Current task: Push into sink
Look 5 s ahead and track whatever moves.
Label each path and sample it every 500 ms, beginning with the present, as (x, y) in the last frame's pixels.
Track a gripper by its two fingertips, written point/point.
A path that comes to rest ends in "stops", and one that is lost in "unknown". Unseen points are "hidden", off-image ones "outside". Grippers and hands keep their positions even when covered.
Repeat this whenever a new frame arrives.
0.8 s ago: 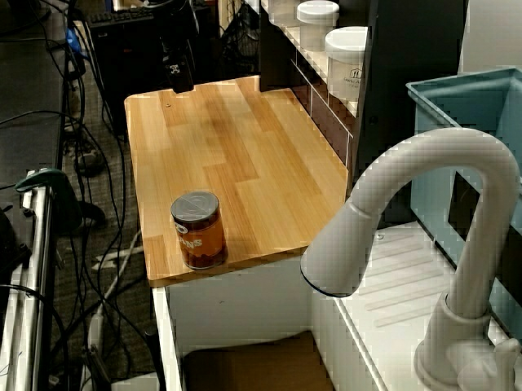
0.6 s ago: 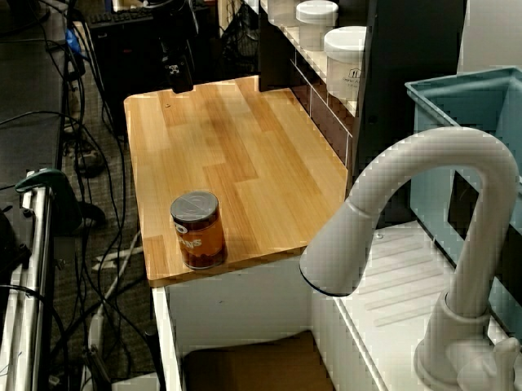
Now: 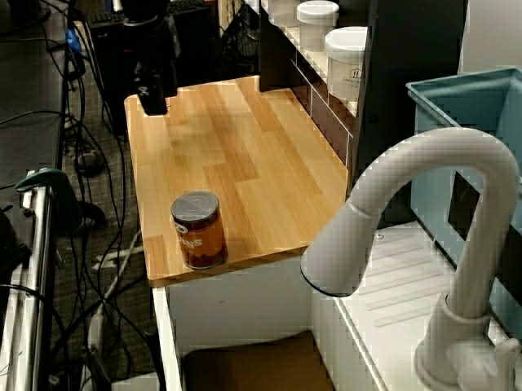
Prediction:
orange can of beans: (199, 231) (199, 231) (199, 231) (199, 231) (199, 231) (199, 231) (199, 231) (202, 231) (214, 231) (227, 231) (241, 237)
black robot gripper: (156, 113)/(167, 94) (149, 136)/(159, 113) (144, 153)/(154, 128) (141, 166)/(156, 139) (143, 186)/(159, 157) (146, 199)/(164, 169) (157, 218)/(176, 185) (164, 235)/(187, 199) (179, 244)/(204, 206) (195, 253)/(220, 212) (208, 261)/(239, 222)

